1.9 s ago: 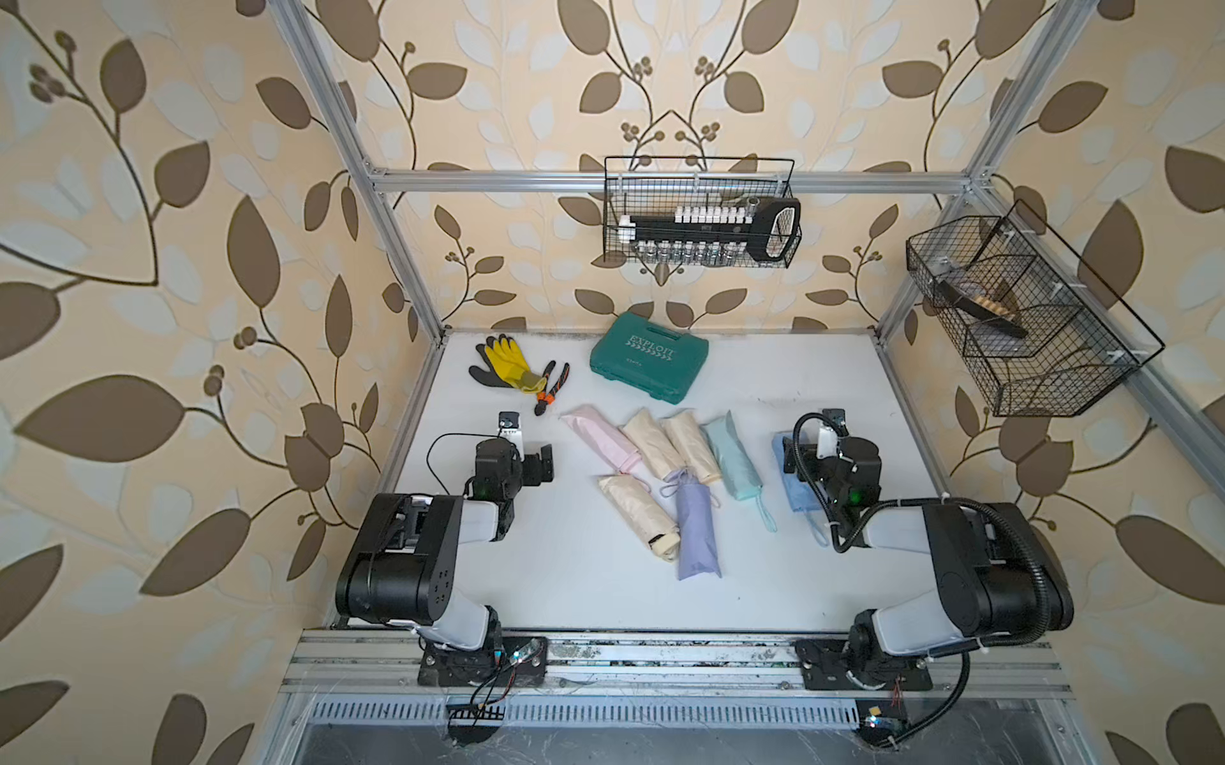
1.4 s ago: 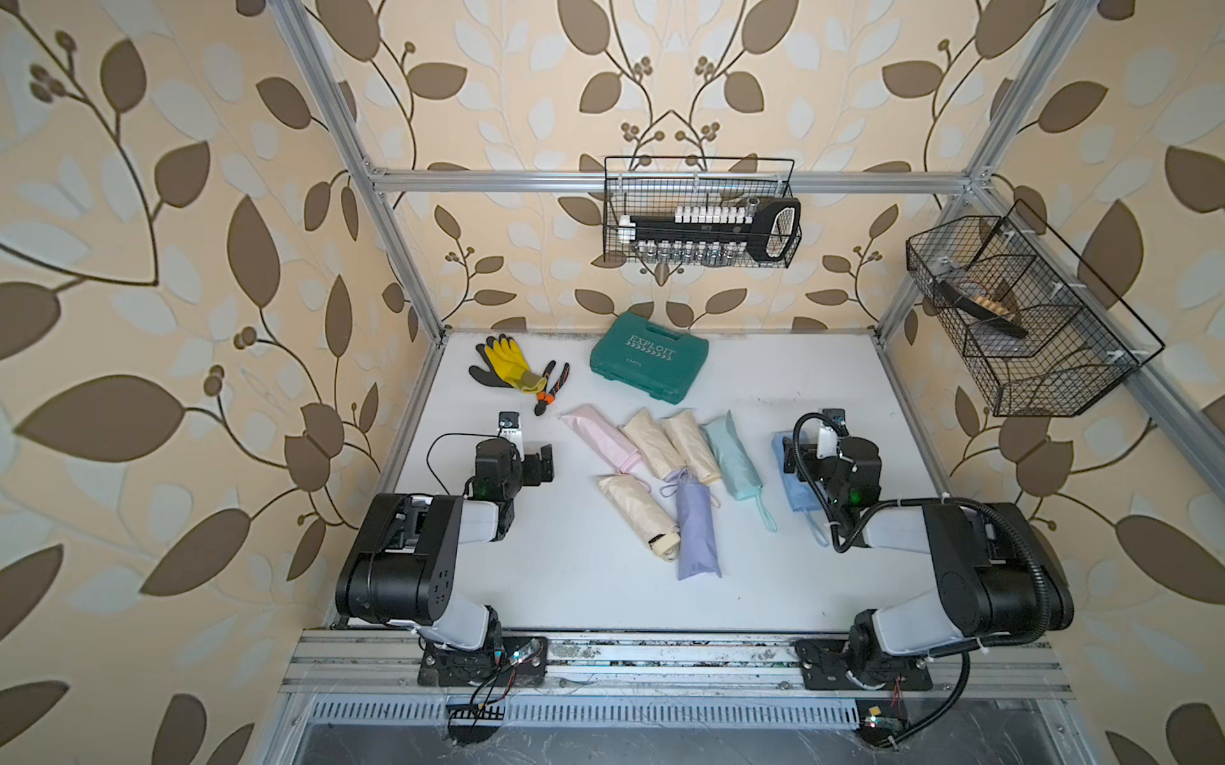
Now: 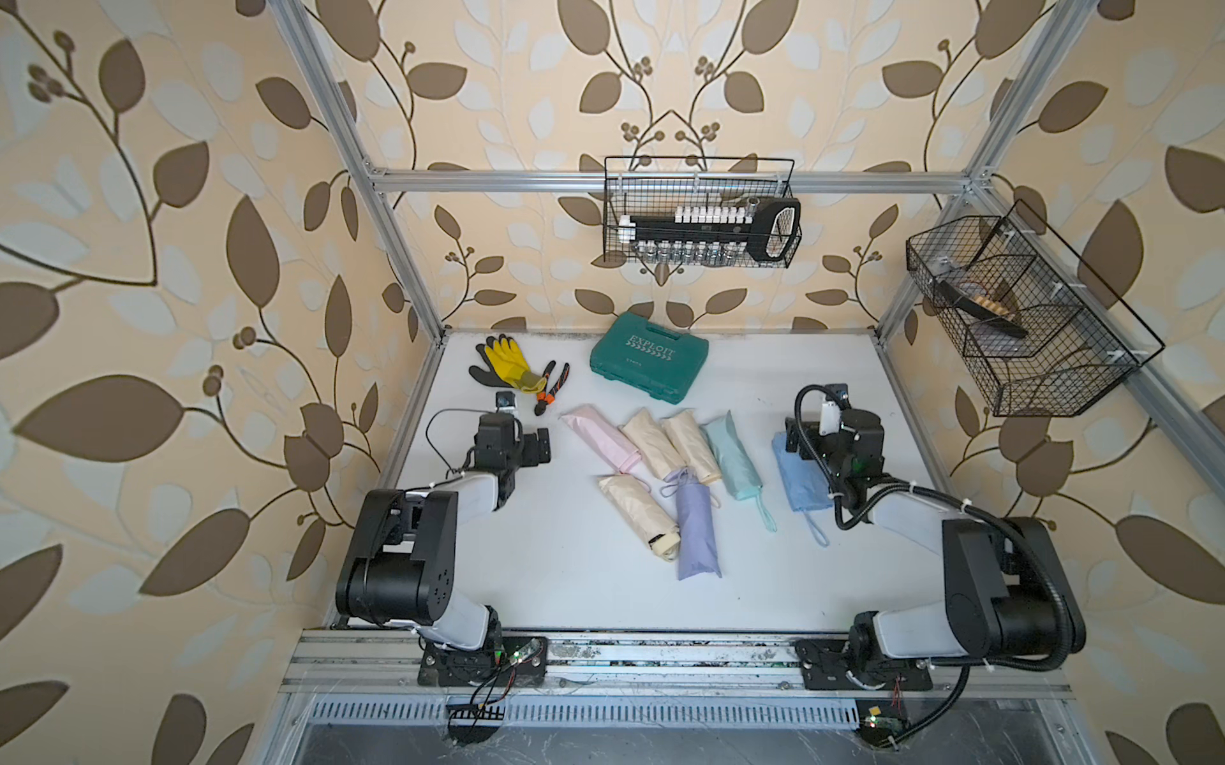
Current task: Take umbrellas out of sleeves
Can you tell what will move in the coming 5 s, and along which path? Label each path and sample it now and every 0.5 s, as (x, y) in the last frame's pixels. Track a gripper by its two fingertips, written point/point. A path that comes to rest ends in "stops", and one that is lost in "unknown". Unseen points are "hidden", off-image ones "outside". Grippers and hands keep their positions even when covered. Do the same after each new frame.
mint green umbrella: (735, 459) (735, 459) (735, 459) (735, 459) (735, 459) (733, 459) (731, 459) (713, 460) (686, 477) (662, 508) (668, 503)
mint green sleeve: (733, 455) (733, 455) (733, 455) (733, 455) (733, 455) (731, 455) (729, 457) (710, 457) (682, 473) (658, 504) (664, 499)
robot's left gripper: (498, 439)/(541, 435) (540, 395)/(583, 391) (606, 465)/(647, 466) (638, 441)/(677, 438) (637, 443)/(678, 443) (626, 443)/(668, 446) (622, 453)/(664, 456) (625, 448)/(660, 438) (620, 454)/(650, 450) (598, 483)/(631, 483) (599, 487)/(632, 485)
robot's right gripper: (788, 421)/(834, 420) (793, 370)/(830, 386) (766, 470)/(794, 495) (755, 497)/(779, 522) (725, 474)/(763, 480) (725, 483)/(753, 478) (729, 482)/(748, 478) (726, 475)/(743, 472) (697, 510)/(711, 501) (683, 538)/(695, 524) (683, 515)/(709, 493)

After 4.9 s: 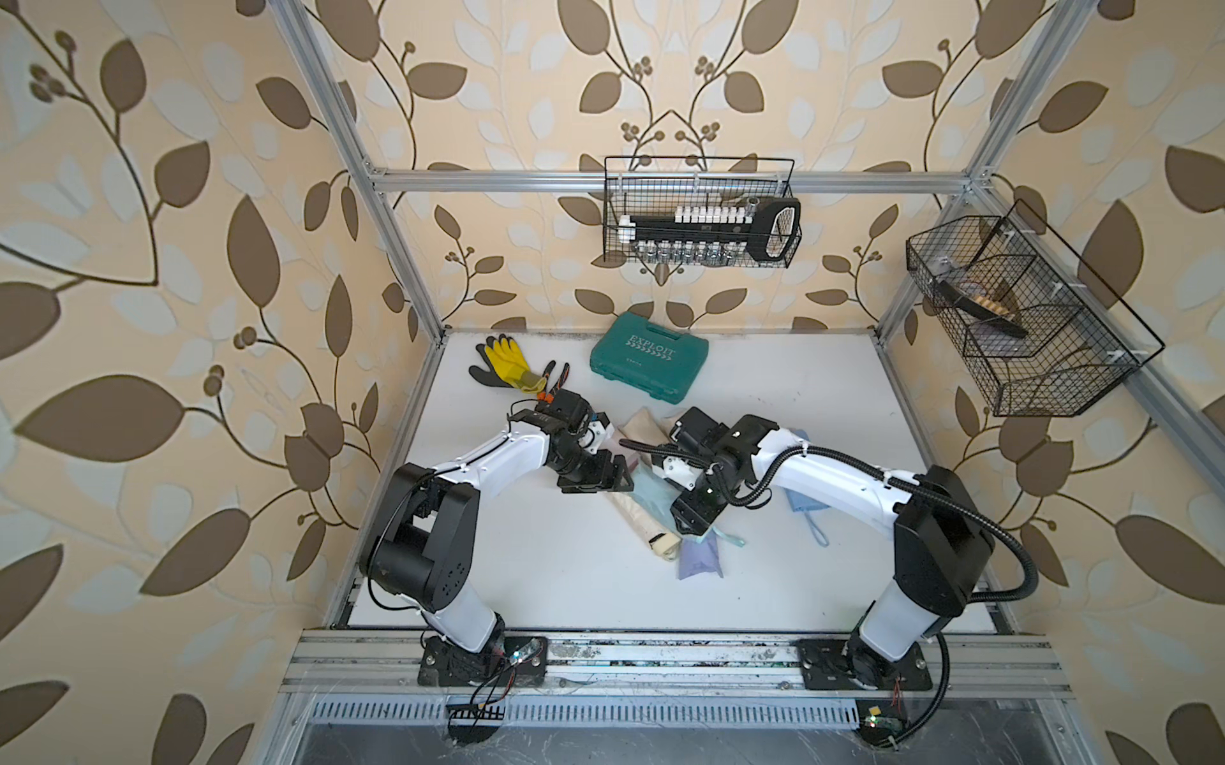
robot's left gripper: (597, 490)/(631, 488) (609, 462)/(641, 460) (610, 464)/(641, 462) (611, 463)/(642, 461) (631, 444)/(661, 442) (651, 462)/(670, 462) (645, 479)/(660, 479) (644, 479)/(660, 479) (644, 481)/(659, 481) (640, 478)/(656, 478) (641, 473)/(652, 474)
robot's right gripper: (681, 530)/(702, 505) (701, 502)/(725, 508) (712, 541)/(730, 550) (707, 530)/(722, 549) (680, 547)/(691, 571) (687, 515)/(694, 537) (696, 506)/(702, 527) (705, 512)/(710, 531) (701, 516)/(706, 531) (695, 511)/(700, 525) (688, 506)/(694, 522)

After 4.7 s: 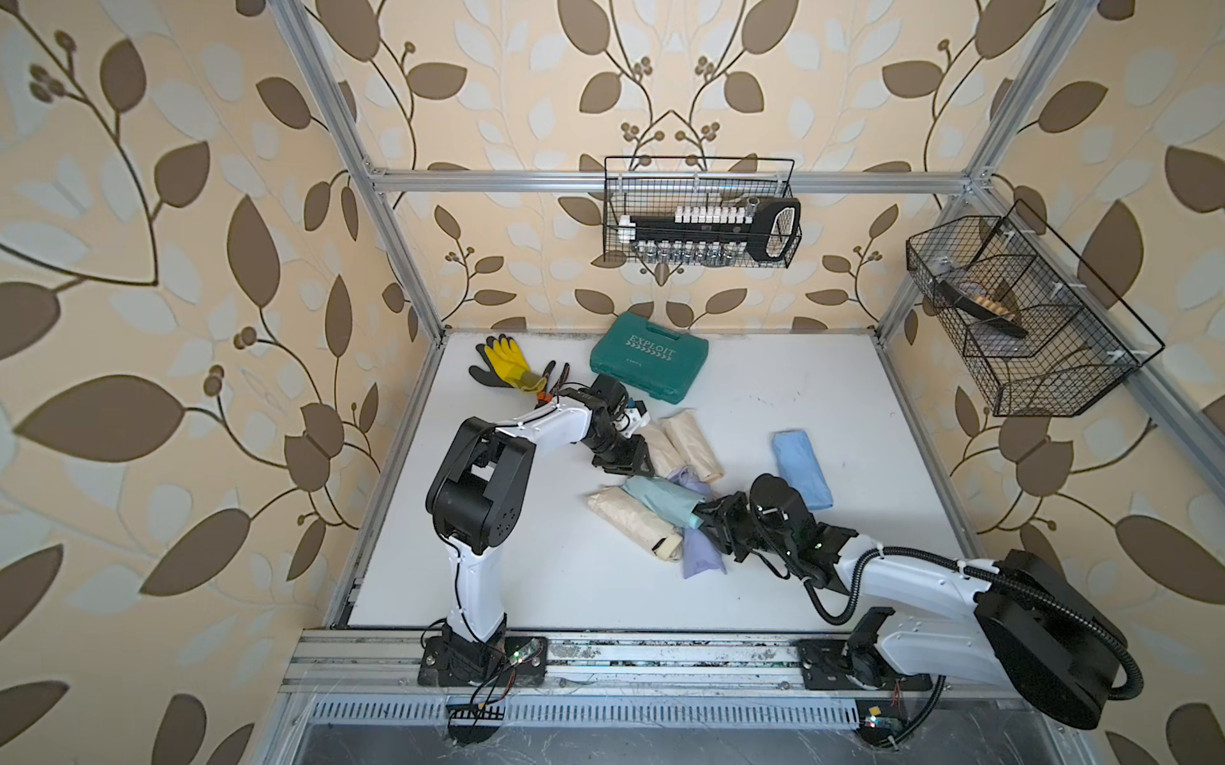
mint green umbrella: (670, 503) (681, 490) (692, 477) (702, 465) (702, 459) (702, 454) stops
mint green sleeve: (664, 501) (675, 489) (686, 477) (697, 465) (697, 459) (697, 454) (697, 449) (697, 446) (693, 445) (675, 443) (656, 441)
robot's left gripper: (640, 476)/(654, 476) (639, 473)/(649, 473) (626, 467)/(649, 459) (627, 478)/(643, 460) (639, 463)/(648, 443) (646, 452)/(652, 433) (651, 457)/(656, 442) (653, 452)/(656, 436) (655, 444)/(655, 442) (641, 442)/(641, 441) (600, 430)/(601, 429)
robot's right gripper: (693, 510)/(698, 525) (687, 505)/(692, 519) (719, 478)/(723, 490) (736, 463)/(740, 474) (740, 453)/(742, 465) (738, 450)/(740, 462) (738, 448)/(740, 460) (738, 445)/(740, 458) (738, 445)/(740, 458) stops

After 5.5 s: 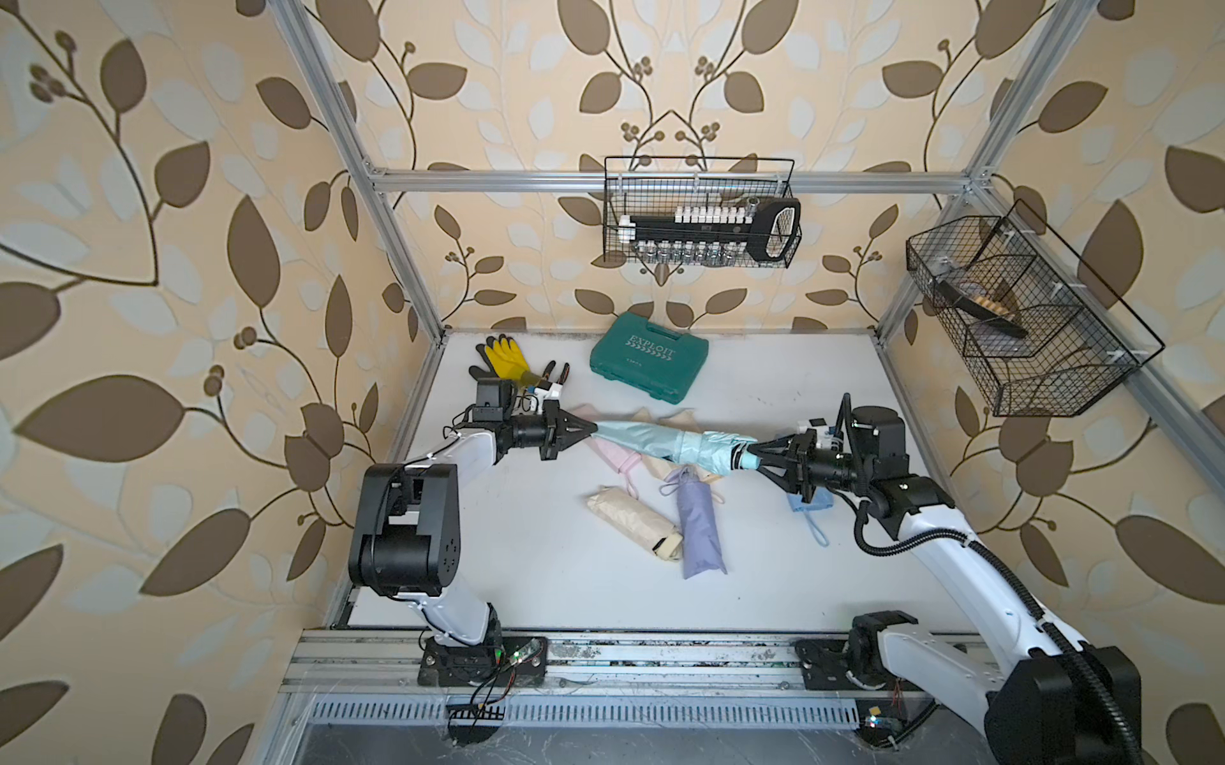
mint green umbrella: (714, 451) (716, 438) (691, 441) (638, 463) (585, 485) (553, 500) (543, 505) (536, 510) stops
mint green sleeve: (639, 438) (603, 438) (572, 450) (559, 461) (547, 471) stops
robot's left gripper: (595, 428)/(595, 427) (565, 422)/(566, 422) (521, 443)/(522, 442) (493, 488)/(510, 478) (482, 456)/(515, 432) (491, 448)/(523, 415) (492, 451)/(524, 418) (492, 453)/(525, 421) (500, 453)/(532, 421) (523, 446)/(557, 420) (559, 493)/(591, 467)
robot's right gripper: (749, 450)/(751, 463) (754, 439)/(756, 451) (752, 429)/(753, 442) (716, 433)/(719, 444) (634, 458)/(640, 468) (573, 489)/(580, 496) (562, 488)/(569, 495) (563, 480)/(584, 496) (577, 442)/(601, 453) (651, 447)/(677, 456) (696, 480)/(725, 489)

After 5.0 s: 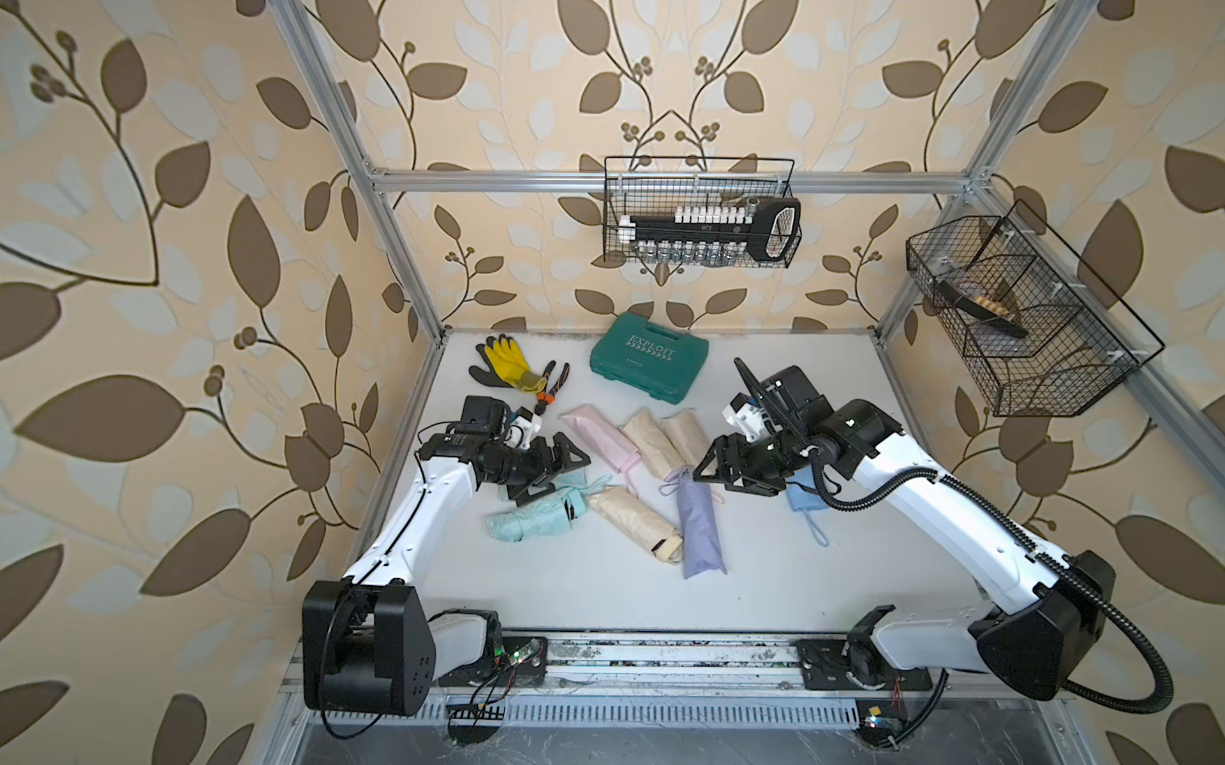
lavender umbrella in sleeve: (701, 524) (701, 524) (701, 524) (703, 525) (712, 530) (714, 532) (718, 531) (726, 527) (717, 515) (708, 502) (701, 496)
cream sleeved umbrella: (637, 524) (637, 524) (637, 524) (638, 524) (639, 522) (639, 522) (640, 522) (639, 521) (627, 517) (615, 512) (608, 510)
robot's left gripper: (556, 487)/(588, 461) (569, 510)/(601, 483) (568, 512)/(600, 486) (564, 516)/(598, 491) (564, 516)/(599, 491) (600, 530)/(637, 510) (627, 554)/(668, 538) (671, 575)/(715, 563) (689, 555)/(725, 543) (680, 518)/(702, 511) (663, 521)/(694, 511)
robot's right gripper: (695, 477)/(724, 486) (669, 502)/(701, 508) (637, 495)/(667, 500) (640, 493)/(669, 497) (695, 493)/(726, 500) (714, 493)/(744, 502) (689, 494)/(718, 502) (732, 496)/(762, 508) (749, 496)/(773, 509) (744, 519)/(764, 531) (745, 507)/(766, 523)

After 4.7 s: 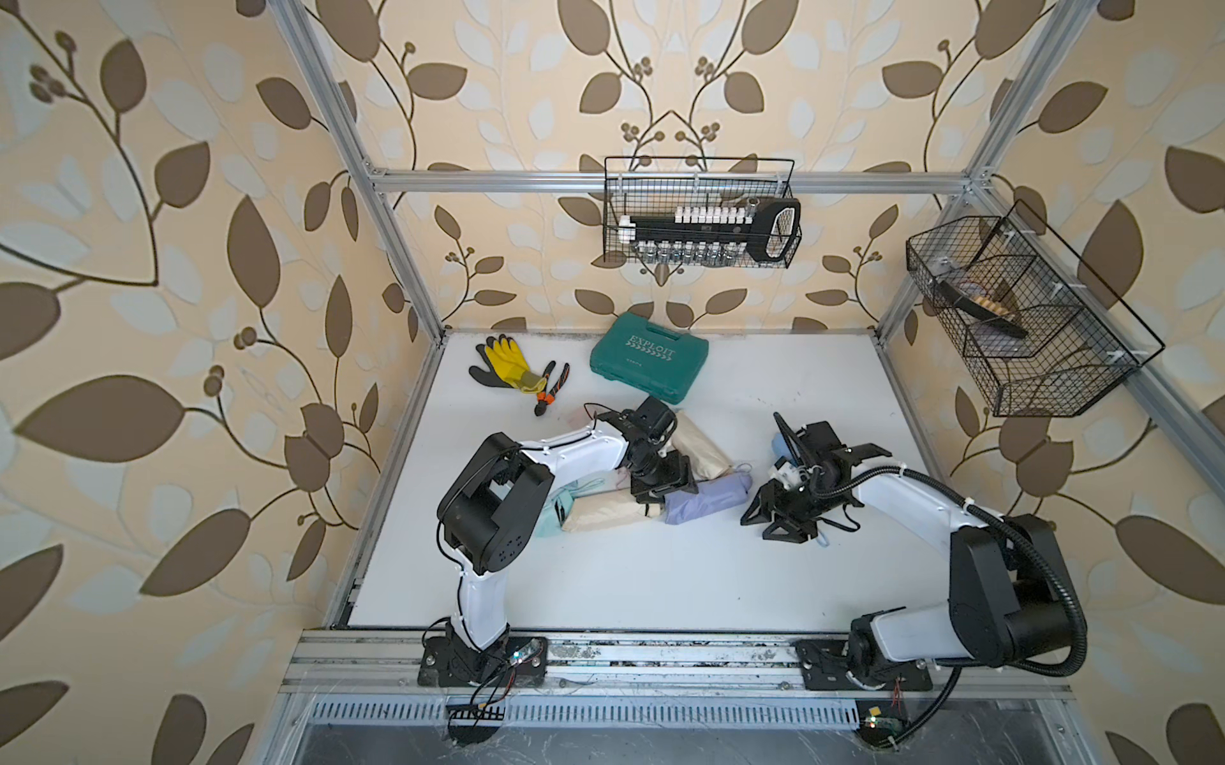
lavender umbrella in sleeve: (704, 497) (699, 495) (694, 493) (689, 492) (689, 492) (689, 490) (697, 482) (700, 472) stops
robot's left gripper: (667, 502)/(697, 493) (672, 521)/(686, 515) (656, 507)/(656, 506) (654, 509)/(655, 508) (656, 510)/(656, 509) (657, 509)/(657, 509) (662, 501)/(662, 501) (664, 490)/(665, 489) (654, 493)/(655, 493) stops
robot's right gripper: (742, 522)/(762, 536) (747, 497)/(767, 513) (748, 481)/(767, 499) (732, 484)/(748, 503) (722, 482)/(734, 499) (721, 478)/(730, 491) (732, 471)/(742, 484) (745, 466)/(755, 478) (748, 464)/(759, 476) stops

